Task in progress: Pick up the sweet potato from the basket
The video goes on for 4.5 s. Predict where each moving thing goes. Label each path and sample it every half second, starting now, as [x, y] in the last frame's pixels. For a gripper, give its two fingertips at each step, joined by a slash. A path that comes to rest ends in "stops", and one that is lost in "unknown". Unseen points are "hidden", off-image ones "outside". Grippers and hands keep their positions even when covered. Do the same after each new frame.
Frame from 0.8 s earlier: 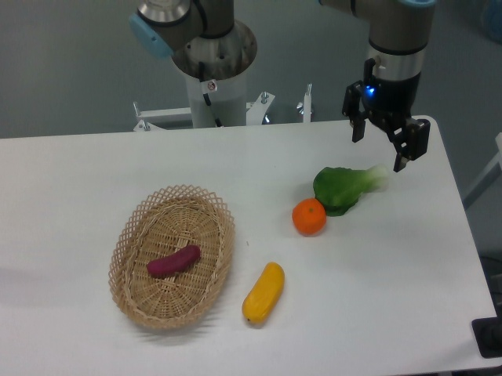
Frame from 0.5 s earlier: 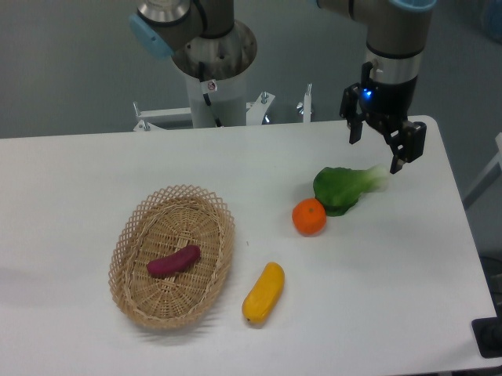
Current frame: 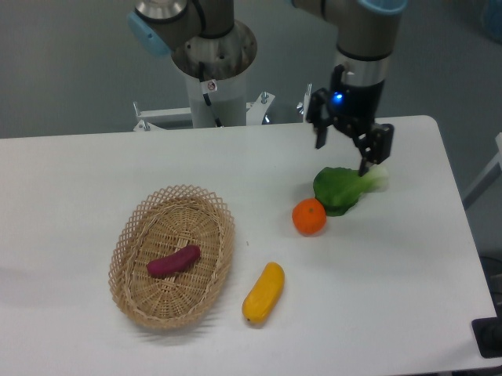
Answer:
purple sweet potato: [173, 262] [173, 262] [173, 262] [173, 262] [173, 262] [173, 262] [177, 263] [212, 252] [281, 228] [351, 204]
gripper: [363, 172]/[324, 146] [283, 204]/[242, 180] [219, 243]/[185, 215] [191, 265]/[164, 234] [186, 275]/[162, 243] [190, 275]/[170, 248] [183, 265]/[178, 258] [211, 265]/[204, 259] [306, 235]/[298, 228] [371, 202]/[362, 195]

